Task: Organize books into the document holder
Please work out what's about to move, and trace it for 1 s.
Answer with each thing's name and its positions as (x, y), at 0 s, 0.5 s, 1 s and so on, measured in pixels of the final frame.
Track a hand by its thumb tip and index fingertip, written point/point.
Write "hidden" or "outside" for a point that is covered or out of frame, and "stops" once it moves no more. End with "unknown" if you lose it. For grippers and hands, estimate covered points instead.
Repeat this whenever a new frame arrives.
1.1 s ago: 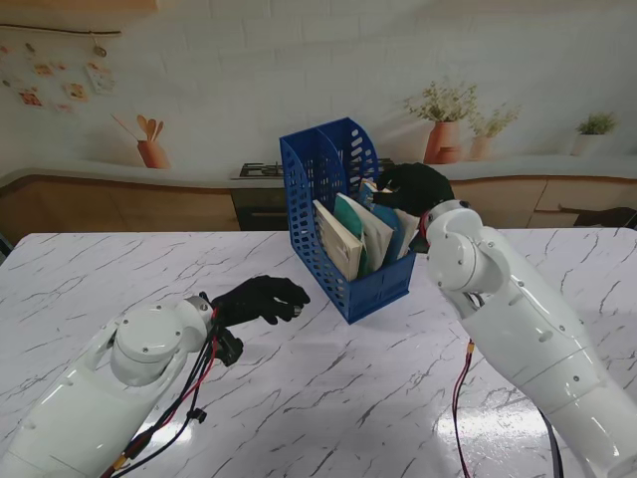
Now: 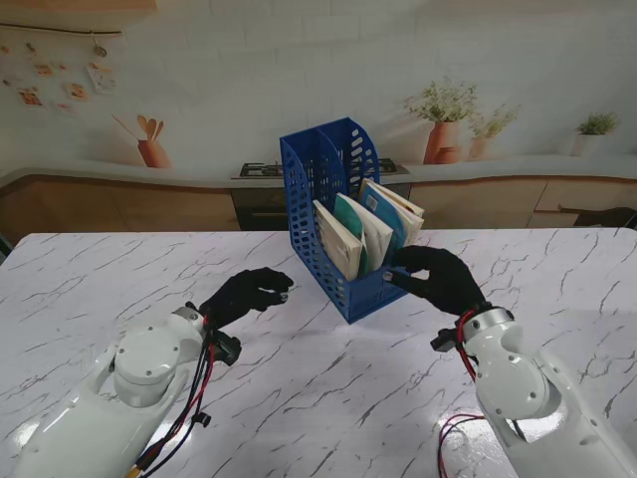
right hand: (386, 276)/(393, 261) (392, 300)/(397, 286) (390, 307)/(394, 293)

